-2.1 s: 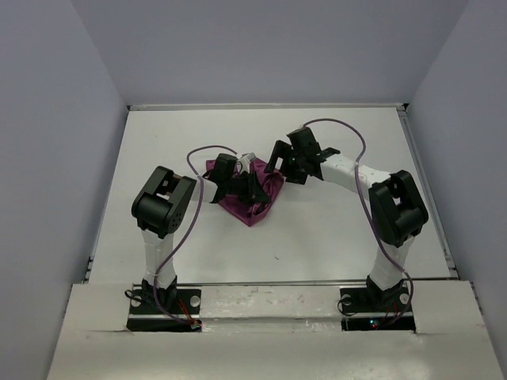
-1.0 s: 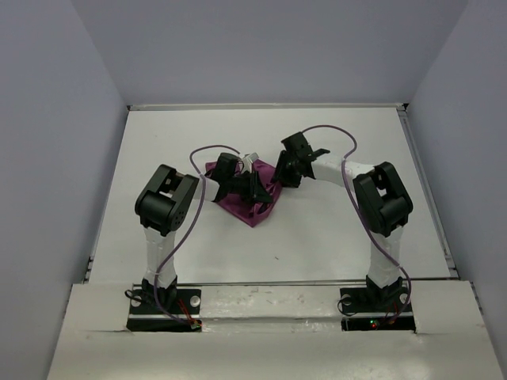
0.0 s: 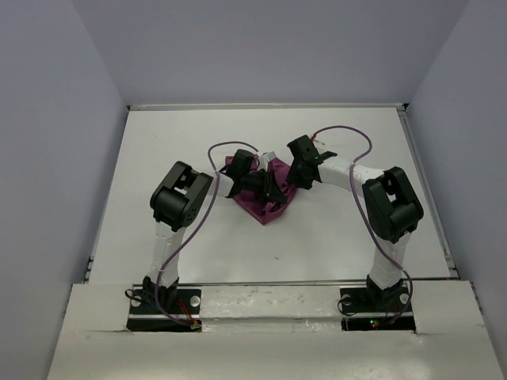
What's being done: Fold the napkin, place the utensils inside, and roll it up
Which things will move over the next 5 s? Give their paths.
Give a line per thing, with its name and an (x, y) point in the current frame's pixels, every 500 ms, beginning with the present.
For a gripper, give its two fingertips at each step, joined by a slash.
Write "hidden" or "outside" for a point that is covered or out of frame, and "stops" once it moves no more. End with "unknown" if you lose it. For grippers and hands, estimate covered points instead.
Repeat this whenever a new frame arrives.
robot's right gripper: (288, 182)/(296, 185) (286, 181)/(300, 187) (291, 172)/(305, 178) (297, 177)/(297, 178) (292, 182)/(299, 184) (297, 187)/(303, 190) (297, 188)/(302, 190) (293, 187)/(293, 187) (289, 185)/(289, 185) stops

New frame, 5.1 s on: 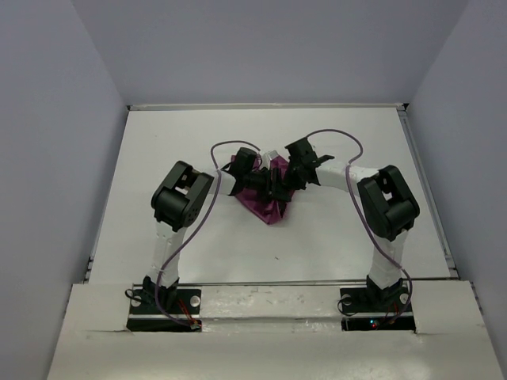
purple napkin: (263, 184) (260, 177) (259, 176) stops
robot's left gripper: (285, 202)/(291, 200) (271, 199)/(286, 199) (251, 192)/(269, 196) (260, 197)/(278, 207) (262, 204)/(269, 208) (256, 198)/(256, 198) (251, 200)/(257, 201) (238, 185)/(244, 187) (259, 187)/(267, 192) (266, 192)/(276, 200) (266, 193)/(276, 202)

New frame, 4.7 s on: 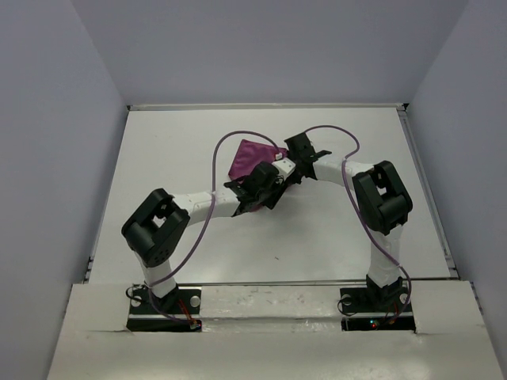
purple napkin: (258, 173) (258, 173) (265, 176) (274, 180) (273, 188) (268, 191) (264, 193) (263, 194) (262, 194) (264, 191) (269, 194)
robot's left gripper: (266, 189)/(276, 197) (268, 192)/(278, 200) (276, 195)/(277, 196) (282, 202)/(284, 203) (282, 204)/(283, 204) (277, 207)/(279, 206) (276, 209)/(277, 207) (275, 208)/(276, 207) (275, 207)/(275, 206) (271, 204)/(276, 201) (266, 194)/(275, 198)
robot's right gripper: (281, 180)/(281, 180) (281, 180)/(281, 180) (283, 179)/(283, 179) (286, 177)/(296, 181) (313, 152)/(323, 159) (307, 180)/(323, 189) (284, 189)/(299, 198) (278, 191)/(288, 199) (283, 191)/(285, 192) (286, 188)/(288, 189) (292, 191)/(293, 192)

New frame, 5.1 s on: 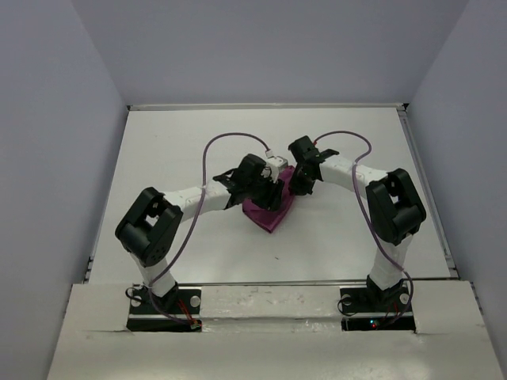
purple napkin: (270, 195) (271, 194) (272, 193) (273, 192) (281, 195) (284, 196) (281, 194) (278, 193) (276, 192) stops
robot's left gripper: (272, 200)/(281, 205) (274, 202)/(288, 212) (279, 210)/(285, 214) (281, 210)/(284, 212) (288, 212)/(290, 213) (286, 215)/(288, 216) (284, 213)/(286, 213) (284, 213)/(286, 213) (265, 193)/(278, 199) (282, 197)/(294, 208) (276, 200)/(287, 210)
robot's right gripper: (292, 192)/(294, 193) (292, 191)/(294, 192) (292, 191)/(294, 192) (294, 192)/(297, 193) (300, 177)/(315, 185) (315, 186)/(315, 186) (307, 194)/(307, 194) (304, 195)/(304, 195) (302, 193)/(302, 193) stops

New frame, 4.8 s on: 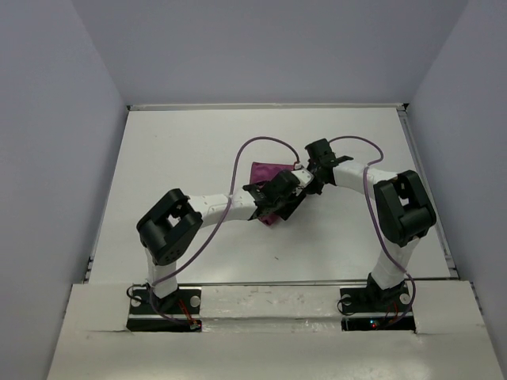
purple napkin: (277, 189) (277, 189) (277, 189) (275, 191) (270, 196) (268, 199) (267, 199) (266, 199) (269, 202) (272, 204) (274, 206)
robot's left gripper: (278, 198)/(289, 209) (276, 204)/(283, 210) (280, 207)/(282, 208) (279, 209)/(281, 210) (272, 214)/(273, 213) (272, 216)/(274, 215) (272, 216)/(273, 216) (271, 217)/(272, 216) (267, 210)/(273, 210) (269, 195)/(281, 203) (277, 205)/(291, 217)
robot's right gripper: (301, 190)/(301, 190) (301, 190)/(301, 190) (301, 191)/(301, 191) (299, 177)/(308, 181) (296, 178)/(313, 188) (286, 188)/(301, 200) (281, 187)/(292, 197) (286, 194)/(286, 194) (291, 195)/(291, 195) (298, 196)/(298, 196) (301, 199)/(301, 199)

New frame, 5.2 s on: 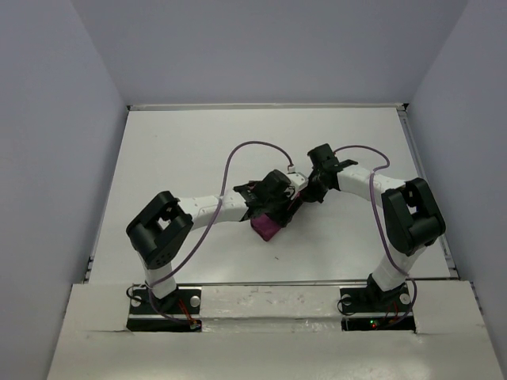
robot's left gripper: (278, 208)/(291, 220) (279, 209)/(292, 221) (278, 208)/(290, 219) (277, 209)/(289, 221) (283, 215)/(283, 215) (285, 217)/(285, 217) (282, 220)/(282, 220) (277, 220)/(277, 220) stops
robot's right gripper: (301, 199)/(301, 199) (300, 199)/(300, 199) (300, 199)/(300, 199) (300, 199)/(300, 199) (300, 199)/(300, 199) (295, 193)/(305, 201) (296, 166)/(316, 180) (299, 164)/(320, 178) (297, 187)/(316, 198) (292, 198)/(305, 206) (296, 188)/(309, 195)

